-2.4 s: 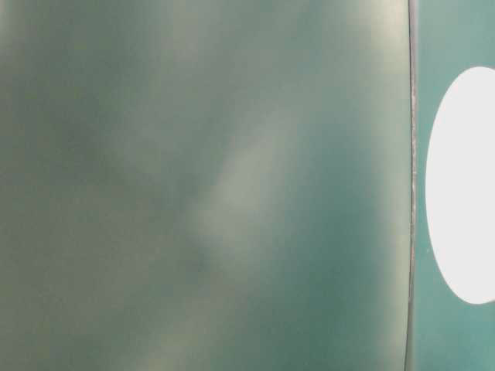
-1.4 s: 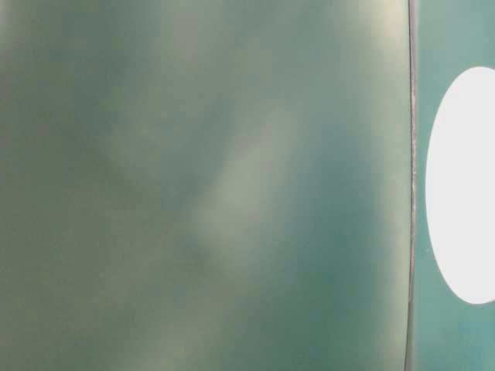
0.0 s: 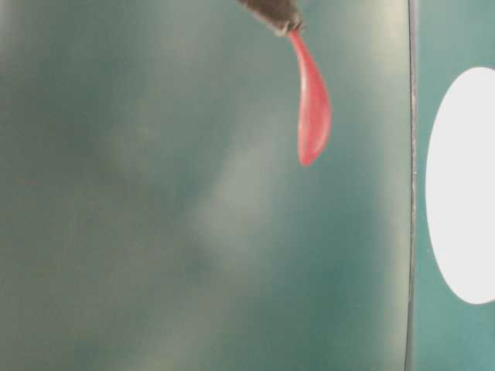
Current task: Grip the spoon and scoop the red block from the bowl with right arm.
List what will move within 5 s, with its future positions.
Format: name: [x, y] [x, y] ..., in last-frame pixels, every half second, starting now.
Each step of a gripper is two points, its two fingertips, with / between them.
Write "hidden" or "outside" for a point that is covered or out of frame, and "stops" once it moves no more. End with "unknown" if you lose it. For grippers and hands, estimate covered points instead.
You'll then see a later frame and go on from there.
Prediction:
red plastic spoon: [309, 85] [348, 93] [386, 101] [432, 104] [451, 121] [463, 118] [468, 134] [466, 146] [460, 170] [455, 188] [455, 190]
black robot gripper: [288, 30]/[298, 27] [319, 51]/[326, 46] [350, 71]/[354, 64] [392, 87]/[395, 78] [420, 106]/[422, 98] [434, 106]/[436, 98] [443, 123]/[445, 116] [443, 135]/[445, 129] [437, 158]/[440, 152] [433, 175]/[436, 170] [433, 177]/[436, 173]

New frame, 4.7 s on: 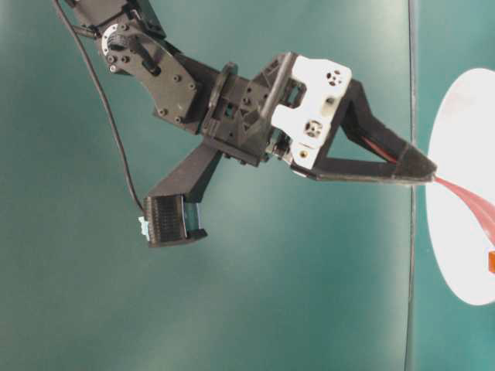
red plastic spoon: [454, 190] [455, 190] [445, 188] [407, 191] [402, 145] [405, 134] [368, 141] [321, 136] [301, 135] stops
small orange-red block: [493, 262] [493, 262] [481, 261] [426, 260] [409, 204] [406, 191] [367, 199] [323, 194] [304, 192] stops
black robot gripper: [432, 178]/[435, 173] [434, 177]/[437, 172] [422, 170]/[425, 165] [387, 165]/[391, 161] [382, 112]/[386, 109] [388, 99]/[393, 96] [352, 105]/[357, 102] [303, 98]/[308, 96] [284, 99]/[290, 96] stops

